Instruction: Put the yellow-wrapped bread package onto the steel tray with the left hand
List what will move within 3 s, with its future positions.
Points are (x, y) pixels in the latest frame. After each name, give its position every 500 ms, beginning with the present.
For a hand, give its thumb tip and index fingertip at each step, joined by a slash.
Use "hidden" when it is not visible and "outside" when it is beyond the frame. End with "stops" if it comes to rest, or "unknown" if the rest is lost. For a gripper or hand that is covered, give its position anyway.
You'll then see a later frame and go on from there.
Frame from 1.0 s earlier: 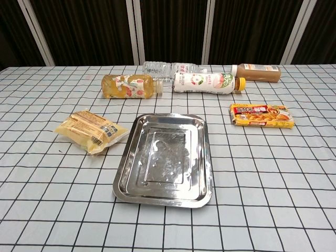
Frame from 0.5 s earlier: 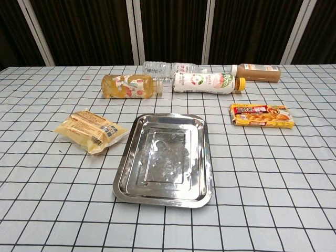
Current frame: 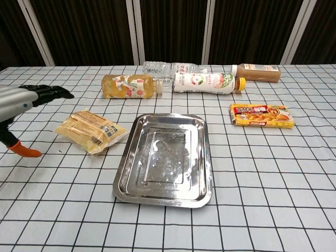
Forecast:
yellow-wrapped bread package: (91, 131) (92, 132) (94, 124) (96, 109) (99, 94) (171, 130) (181, 138)
left robot hand: (41, 154)/(74, 97) (81, 156)/(109, 110) (89, 139)/(105, 108) (90, 121)/(107, 89) (94, 100)/(113, 65) (170, 133)/(186, 102) (174, 154)/(201, 97)

